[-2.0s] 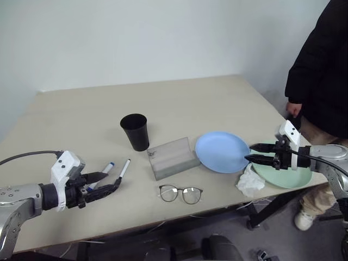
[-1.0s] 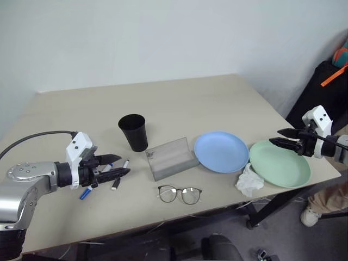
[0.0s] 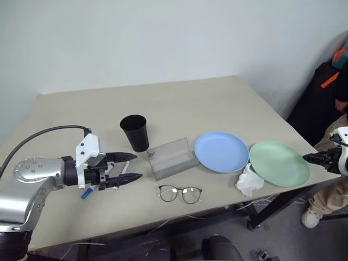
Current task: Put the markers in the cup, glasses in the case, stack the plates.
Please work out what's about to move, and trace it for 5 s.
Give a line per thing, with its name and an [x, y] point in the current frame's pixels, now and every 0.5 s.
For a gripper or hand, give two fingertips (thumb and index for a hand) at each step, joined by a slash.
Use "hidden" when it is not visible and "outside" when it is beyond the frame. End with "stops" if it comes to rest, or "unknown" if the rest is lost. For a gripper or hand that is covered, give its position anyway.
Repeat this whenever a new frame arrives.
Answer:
green plate: [280, 164] [281, 162] [279, 163] [279, 162] [279, 163] [282, 153] [272, 135] [239, 146] [224, 151] stops
right gripper: [302, 157]/[304, 160] [292, 164]/[296, 168] [304, 154]/[308, 158] [303, 160]/[306, 164] [297, 166]/[300, 169] [304, 147]/[307, 151] [294, 134]/[297, 138] [259, 141]/[262, 144] [244, 144]/[246, 146] [243, 146]/[246, 149] [257, 176]/[252, 190]
human hand: [343, 112]/[338, 110] [340, 111]/[336, 109] [345, 111]/[342, 108] outside [344, 112]/[340, 111] [335, 113]/[332, 109] [332, 114]/[330, 110] [337, 115]/[334, 112] [340, 116]/[338, 113] [341, 115]/[339, 113] [333, 116]/[331, 114]

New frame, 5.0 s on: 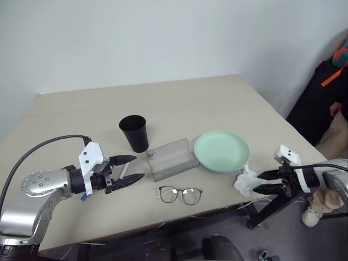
crumpled white tissue: [250, 181] [251, 183] [250, 181] [254, 163] [240, 139] [226, 145] [228, 146] stops
left gripper: [137, 158]/[145, 175] [137, 158]/[145, 175] [137, 158]/[145, 175] [136, 156]/[144, 173] [136, 155]/[144, 171] [143, 157]/[149, 174] [158, 162]/[159, 180] [173, 168]/[169, 186] [182, 177]/[177, 189] [184, 186]/[182, 190] [189, 184]/[182, 196]
right gripper: [257, 176]/[252, 190] [254, 178]/[251, 195] [254, 181]/[256, 185] [261, 162]/[263, 166] [248, 138]/[247, 142] [234, 144]/[232, 152] [235, 148]/[233, 162] [236, 151]/[234, 172] [235, 154]/[231, 176] stops
human hand: [333, 116]/[331, 114] [331, 117]/[327, 115] [331, 120]/[326, 117] [329, 120]/[325, 117] [323, 121]/[319, 119] [324, 120]/[320, 117] [334, 114]/[330, 111] [344, 107]/[341, 104] [344, 108]/[341, 104] [339, 105]/[336, 102] [342, 107]/[339, 104]

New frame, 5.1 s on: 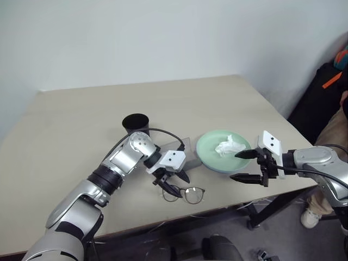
dark-framed glasses: [182, 195] [182, 195] [188, 181] [187, 161] [179, 153] [178, 160] [179, 164] stops
left gripper: [190, 183]/[182, 197] [186, 188]/[181, 198] [190, 179]/[187, 183] [189, 160]/[187, 164] [180, 152]/[179, 155] [181, 159]/[179, 162] [182, 164]/[182, 168] [183, 157]/[183, 164] [185, 141]/[185, 147] [184, 136]/[182, 138] [184, 142]/[182, 145]
right gripper: [234, 156]/[229, 177] [234, 155]/[229, 176] [234, 155]/[229, 176] [233, 155]/[228, 176] [232, 153]/[227, 175] [232, 154]/[227, 175] [231, 155]/[226, 176] [229, 155]/[224, 177] [229, 154]/[224, 175] stops

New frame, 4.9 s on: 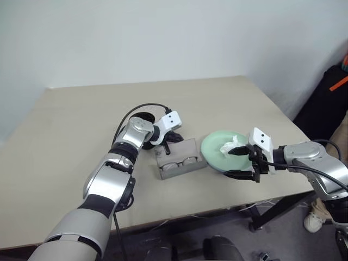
gray glasses case: [179, 159] [181, 166] stops
left gripper: [183, 139]/[181, 141] [189, 156]/[188, 158] [189, 162]/[188, 164] [168, 159]/[172, 163] [142, 159]/[153, 166] [121, 160]/[138, 169] [121, 161]/[135, 169] [121, 162]/[132, 170] [126, 166]/[132, 169] [132, 159]/[138, 164] [132, 160]/[141, 167]
right gripper: [227, 153]/[223, 173] [227, 152]/[222, 173] [227, 152]/[222, 173] [226, 152]/[222, 174] [225, 153]/[222, 174] [224, 154]/[221, 175] [222, 153]/[220, 174] [221, 152]/[218, 173] [220, 152]/[217, 173] stops

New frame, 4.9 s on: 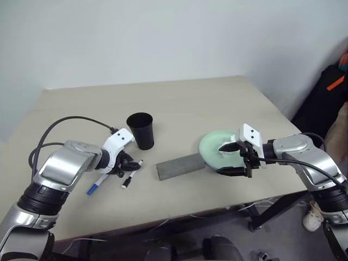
black-capped marker: [133, 174] [133, 174] [132, 175] [139, 162] [148, 145] [148, 101] [143, 100] [139, 125] [138, 133] stops
left gripper: [133, 160]/[141, 167] [128, 162]/[143, 170] [133, 170]/[136, 173] [140, 158]/[143, 161] [149, 142]/[151, 146] [148, 100]/[151, 102] [142, 98]/[146, 100] [135, 97]/[152, 105] [97, 114]/[116, 127] [97, 156]/[111, 170] [99, 169]/[113, 183]

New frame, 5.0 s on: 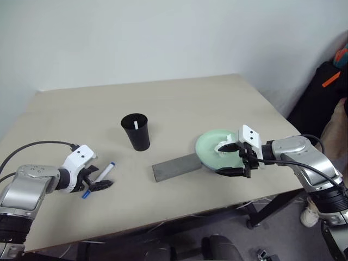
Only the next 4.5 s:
blue-capped marker: [99, 180] [100, 179] [104, 185] [106, 188] [107, 188] [107, 187] [129, 152] [133, 109] [136, 102] [139, 104]
left gripper: [99, 169]/[113, 183] [101, 177]/[104, 181] [114, 167]/[117, 172] [112, 165]/[119, 177] [112, 172]/[119, 183] [115, 178]/[119, 184] [134, 143]/[136, 148] [133, 101]/[138, 105] [135, 95]/[141, 97] [137, 98]/[143, 101]

